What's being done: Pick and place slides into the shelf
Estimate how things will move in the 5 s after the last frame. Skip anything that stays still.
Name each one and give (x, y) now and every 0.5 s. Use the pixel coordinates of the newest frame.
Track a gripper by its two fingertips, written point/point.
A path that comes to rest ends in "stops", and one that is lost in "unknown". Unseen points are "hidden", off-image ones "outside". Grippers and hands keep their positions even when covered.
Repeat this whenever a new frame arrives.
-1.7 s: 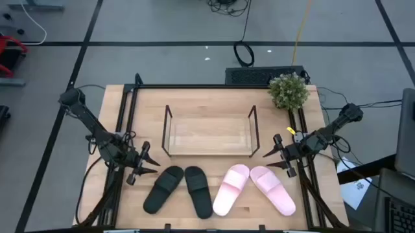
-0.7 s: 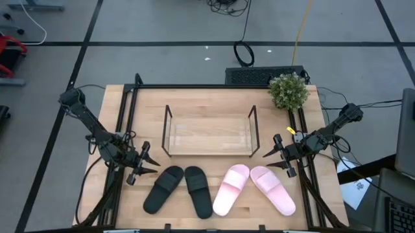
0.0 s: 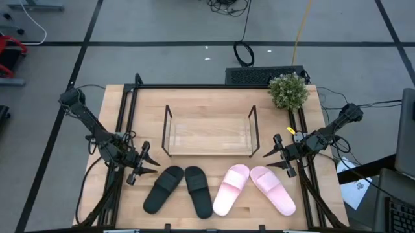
robot's left gripper: (159, 167)/(157, 172) (159, 165)/(157, 171) (156, 164)/(152, 168) (151, 172)/(147, 178) (158, 203)/(155, 210) (160, 186)/(160, 192) (162, 186)/(162, 192) (164, 183)/(164, 189) (163, 181)/(163, 187) (164, 184)/(165, 189) (163, 182)/(163, 186)
robot's right gripper: (265, 165)/(262, 158) (269, 161)/(266, 154) (282, 154)/(276, 147) (301, 174)/(294, 165) (294, 207)/(285, 198) (270, 205)/(264, 193) (269, 204)/(264, 193) (269, 204)/(263, 193) (267, 205)/(262, 194) (261, 198)/(257, 186) (261, 198)/(257, 187)

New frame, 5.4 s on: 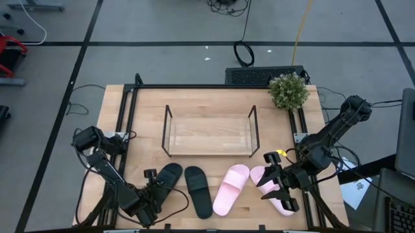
black slide sandal: (163, 186) (165, 187) (165, 188) (165, 188) (166, 188) (165, 184) (163, 185) (176, 182) (192, 156) (197, 134) (194, 123)
robot's left gripper: (164, 187)/(164, 187) (164, 190)/(164, 190) (164, 189)/(164, 190) (164, 185)/(164, 193) (166, 182)/(166, 190) (165, 176)/(166, 182) (162, 183)/(162, 184) (172, 179)/(172, 179) (193, 149)/(193, 149) (194, 118)/(194, 118) (191, 114)/(191, 114)
robot's right gripper: (262, 198)/(257, 187) (262, 198)/(258, 187) (262, 198)/(258, 187) (262, 198)/(258, 187) (262, 198)/(258, 187) (261, 198)/(257, 187) (261, 198)/(257, 187) (262, 198)/(257, 187) (262, 198)/(257, 187) (262, 198)/(257, 187) (251, 182)/(250, 171)

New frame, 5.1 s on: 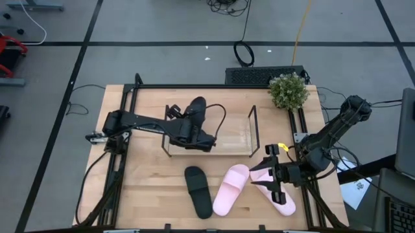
black slide sandal: (193, 120) (188, 124) (184, 128) (182, 129) (181, 129) stops
robot's left gripper: (188, 115)/(188, 115) (181, 119)/(181, 119) (180, 122)/(180, 122) (177, 123)/(177, 123) (176, 123)/(176, 123) (175, 123)/(175, 123) (173, 124)/(173, 124) (174, 125)/(176, 127) (173, 125)/(177, 129) (175, 127)/(178, 131) (181, 131)/(185, 135)

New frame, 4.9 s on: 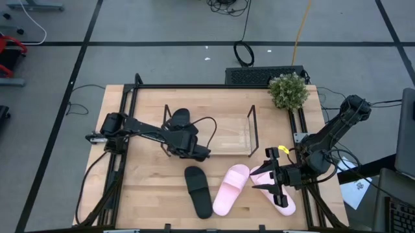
robot's left gripper: (178, 129)/(182, 134) (197, 146)/(199, 152) (183, 184)/(184, 192) (194, 195)/(195, 202) (199, 192)/(200, 199) (197, 187)/(198, 193) (194, 183)/(195, 189) (194, 182)/(196, 188) (196, 187)/(197, 191) (195, 187)/(196, 190) (199, 197)/(200, 201)
robot's right gripper: (252, 186)/(251, 175) (257, 201)/(254, 190) (259, 223)/(254, 213) (249, 224)/(245, 214) (251, 228)/(247, 217) stops

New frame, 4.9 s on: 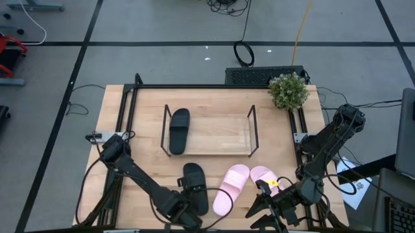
robot's left gripper: (199, 196)/(199, 199) (199, 198)/(200, 202) (198, 190)/(199, 195) (196, 186)/(197, 199) (193, 181)/(196, 193) (194, 176)/(196, 188) (192, 173)/(195, 183) stops

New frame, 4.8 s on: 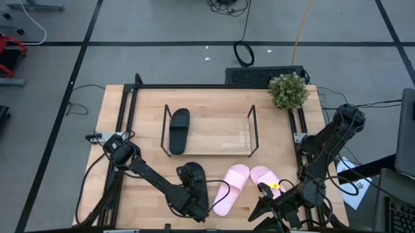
black slide sandal: (196, 188) (196, 188) (196, 188) (195, 192) (205, 172) (209, 153) (203, 139) (199, 132) stops
robot's left gripper: (192, 174)/(195, 185) (193, 172)/(196, 183) (189, 171)/(193, 181) (193, 182)/(193, 182) (204, 171)/(204, 171) (208, 138)/(208, 138) (198, 126)/(198, 126) (194, 119)/(194, 119) (196, 118)/(196, 118) (196, 121)/(196, 121) (194, 121)/(194, 121)
robot's right gripper: (253, 231)/(249, 221) (253, 231)/(249, 221) (253, 231)/(249, 221) (253, 231)/(249, 221) (254, 231)/(249, 221) (254, 231)/(250, 221) (252, 215)/(252, 205) (251, 207)/(252, 197) (245, 199)/(247, 190) (241, 193)/(242, 184) (241, 193)/(242, 184)

